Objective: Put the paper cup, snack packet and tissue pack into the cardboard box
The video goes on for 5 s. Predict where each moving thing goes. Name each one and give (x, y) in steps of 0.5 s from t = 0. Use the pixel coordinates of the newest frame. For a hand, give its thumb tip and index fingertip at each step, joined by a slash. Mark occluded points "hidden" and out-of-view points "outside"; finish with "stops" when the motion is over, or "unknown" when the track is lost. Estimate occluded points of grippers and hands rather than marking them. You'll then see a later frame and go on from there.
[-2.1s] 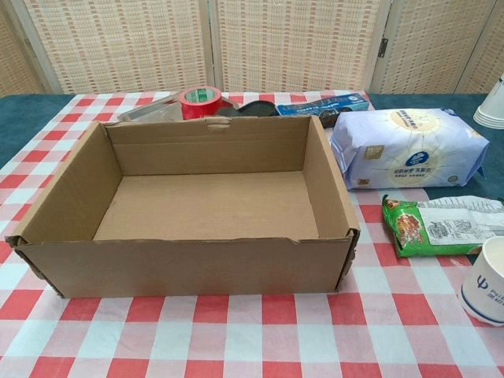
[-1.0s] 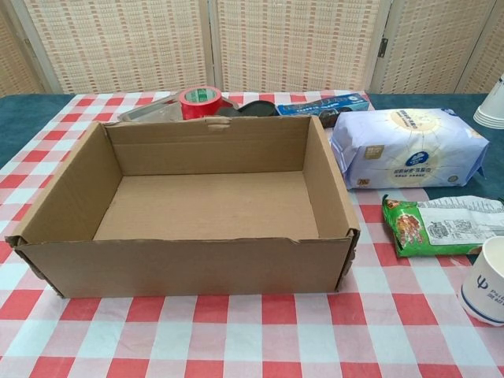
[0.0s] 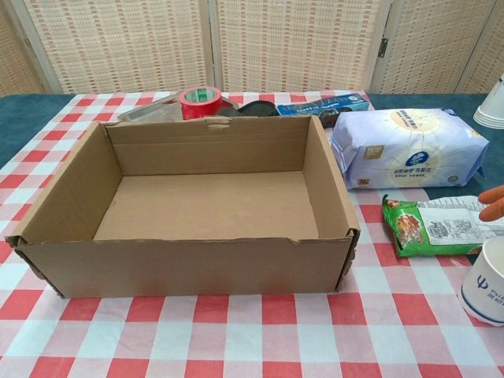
white paper cup with blue logo: (491, 281) (491, 281) (490, 280) (488, 278) (482, 250) (430, 145) (278, 104) (232, 165) (266, 220) (285, 222) (284, 221)
robot hand with orange fingertips: (502, 280)/(481, 217) (502, 293)/(460, 229) (502, 301)/(458, 245) (502, 305)/(469, 261) (498, 283)/(465, 233) (432, 181)/(402, 129) (276, 137)/(245, 85) (240, 140)/(208, 67) (360, 126)/(319, 35) (492, 181)/(445, 116) (502, 234)/(461, 174)

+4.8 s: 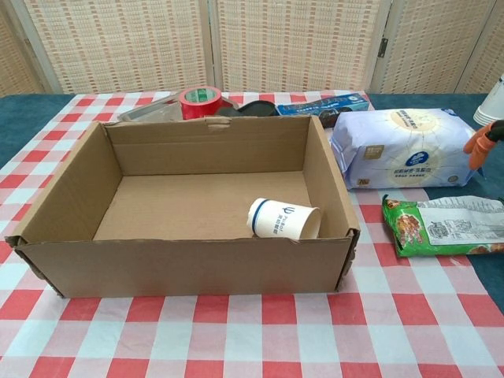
green and white snack packet: (450, 227) (450, 227) (450, 227) (450, 226) (450, 227) (454, 227) (457, 221) (459, 182) (372, 9) (227, 75) (233, 181)
robot hand with orange fingertips: (502, 224)/(472, 167) (502, 248)/(445, 183) (498, 253)/(439, 185) (487, 258)/(431, 191) (484, 261)/(430, 198) (471, 250)/(434, 189) (461, 234)/(446, 188) (460, 195)/(457, 154) (350, 10)/(343, 0) (226, 89)/(226, 39) (253, 104)/(215, 15)

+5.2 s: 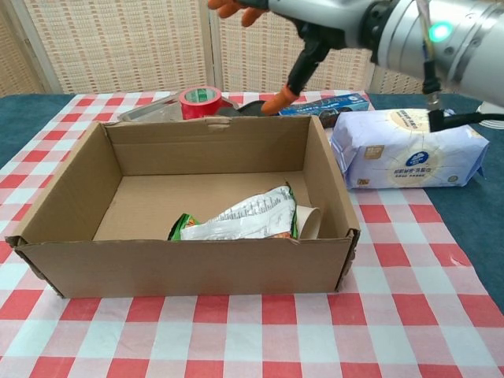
lavender tissue pack: (408, 148) (408, 148) (408, 148) (408, 148) (408, 148) (407, 143) (409, 103) (351, 23) (253, 37) (173, 104) (184, 186)
robot hand with orange fingertips: (264, 109)/(210, 5) (450, 102)/(395, 25) (461, 144)/(410, 75) (451, 158)/(408, 94) (422, 167)/(384, 109) (405, 162)/(381, 114) (406, 126)/(384, 69) (352, 37)/(324, 6) (263, 56)/(228, 13) (194, 131)/(149, 38) (225, 150)/(167, 52)

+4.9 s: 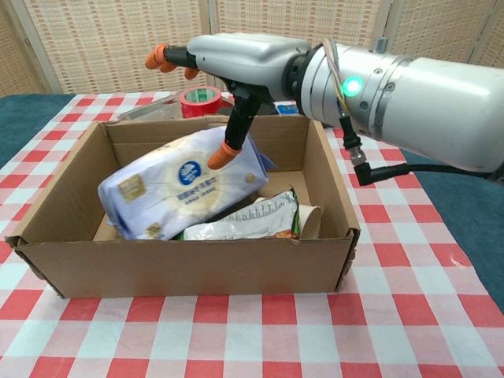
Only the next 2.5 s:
robot hand with orange fingertips: (210, 165)/(147, 65) (283, 94)/(248, 0) outside outside outside outside

